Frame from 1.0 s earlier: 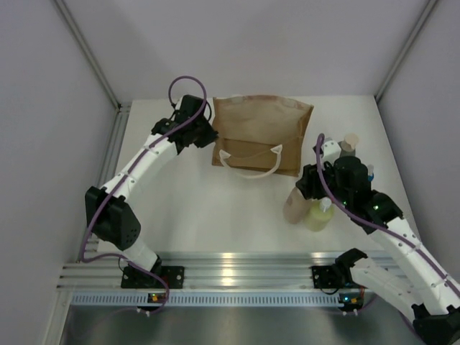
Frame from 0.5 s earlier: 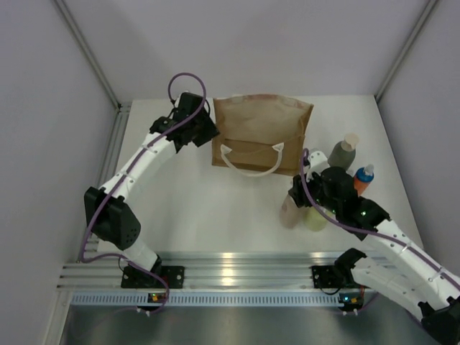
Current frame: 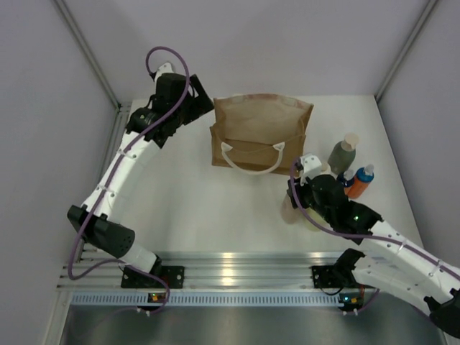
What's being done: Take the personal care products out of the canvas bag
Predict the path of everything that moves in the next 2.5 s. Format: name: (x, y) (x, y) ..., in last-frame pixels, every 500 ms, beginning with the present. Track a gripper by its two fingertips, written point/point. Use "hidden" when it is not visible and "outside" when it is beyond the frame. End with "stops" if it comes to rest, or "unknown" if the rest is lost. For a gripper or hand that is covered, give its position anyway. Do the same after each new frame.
robot's left gripper: (186, 115)/(209, 102) (159, 110)/(186, 98) (145, 144)/(174, 136) (118, 155)/(149, 146) (113, 154)/(144, 144) (114, 152)/(145, 142)
robot's right gripper: (288, 190)/(299, 184) (284, 181)/(307, 172) (322, 128)/(356, 129) (382, 163)/(419, 172) (380, 168)/(418, 175) (380, 169)/(418, 177)

